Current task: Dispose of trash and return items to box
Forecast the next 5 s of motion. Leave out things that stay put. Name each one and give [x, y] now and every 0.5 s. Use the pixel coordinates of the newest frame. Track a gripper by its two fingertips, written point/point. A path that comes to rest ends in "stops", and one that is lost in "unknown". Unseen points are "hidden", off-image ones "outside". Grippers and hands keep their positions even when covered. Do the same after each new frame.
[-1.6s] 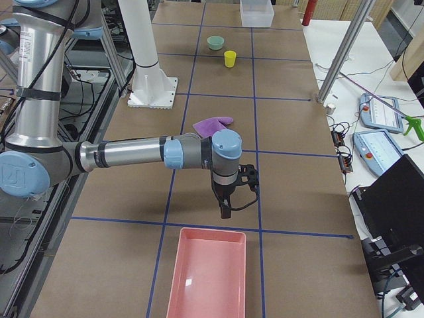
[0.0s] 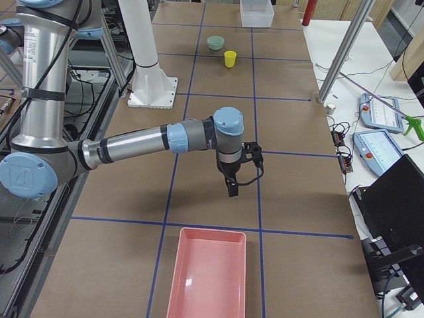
yellow cup: [230, 59] [230, 59] [230, 59] [230, 59] [230, 59] [234, 52] [243, 34] [253, 9] [254, 1] [251, 4] [248, 7]
robot's left gripper: outside [234, 11]/[230, 15] [231, 34]/[230, 39] [231, 50]/[231, 55] [229, 57]/[229, 59] [230, 53]/[230, 53] [244, 29]/[244, 29] [253, 1]/[253, 1] outside/[252, 0] [249, 5]/[249, 5] [247, 6]/[246, 7]
robot's right gripper: [226, 175]/[232, 195] [226, 158]/[229, 177] [226, 153]/[229, 171] [226, 153]/[229, 171] [226, 153]/[229, 171] [226, 153]/[229, 171] [227, 153]/[229, 171] stops

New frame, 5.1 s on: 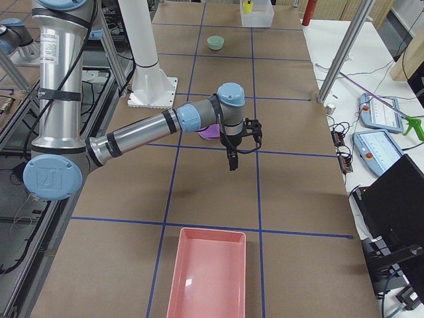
light green bowl: [215, 42] [215, 42] [215, 42] [215, 42] [215, 42] [215, 42] [220, 38] [229, 30] [237, 23] [245, 19] [252, 16]
robot's left gripper: [247, 6]/[246, 7] outside/[251, 4] outside [245, 2]/[242, 6] [232, 26]/[227, 29] [223, 40]/[219, 42] [219, 44]/[218, 45] [221, 41]/[221, 41] [236, 22]/[236, 23] [257, 0]/[257, 1] outside

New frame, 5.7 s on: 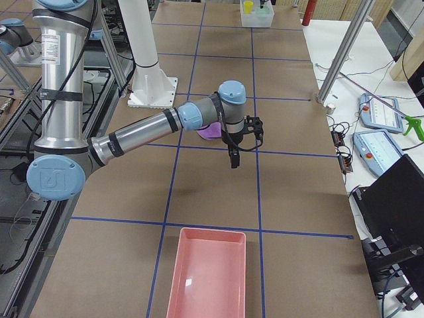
purple cloth: [213, 128] [213, 128] [213, 128] [213, 128] [213, 128] [213, 128] [213, 128] [213, 128] [222, 135] [231, 143] [241, 151]
robot's left gripper: [258, 13]/[258, 13] [258, 9]/[258, 12] outside outside outside outside outside outside outside outside outside/[231, 5]
robot's right gripper: [231, 150]/[234, 168] [231, 149]/[235, 167] [235, 141]/[238, 158] [232, 124]/[232, 138] [220, 111]/[219, 123] [217, 109]/[215, 120] [219, 116]/[217, 124] [219, 119]/[218, 126] [224, 118]/[223, 119] [237, 124]/[236, 124] [246, 138]/[246, 138]

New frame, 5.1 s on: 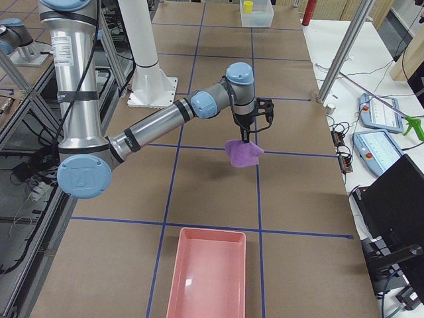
purple cloth: [243, 153] [231, 194] [213, 240] [207, 258] [207, 265] stops
robot's right gripper: [247, 142]/[247, 143] [238, 177]/[239, 177] [219, 233]/[219, 234] [210, 259]/[210, 260] [210, 259]/[210, 260] [224, 231]/[224, 251] [234, 200]/[234, 224] [235, 193]/[236, 216] [232, 196]/[234, 219] [229, 199]/[230, 221] [225, 203]/[225, 226]

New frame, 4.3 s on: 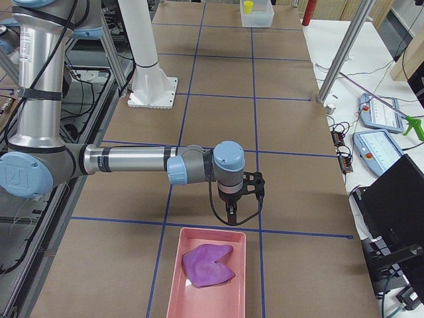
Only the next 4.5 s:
robot's right gripper: [231, 198]/[232, 220] [227, 201]/[227, 224] [224, 207]/[224, 230] [224, 208]/[224, 230] [225, 206]/[225, 229] [225, 204]/[226, 227] [227, 202]/[228, 225] stops

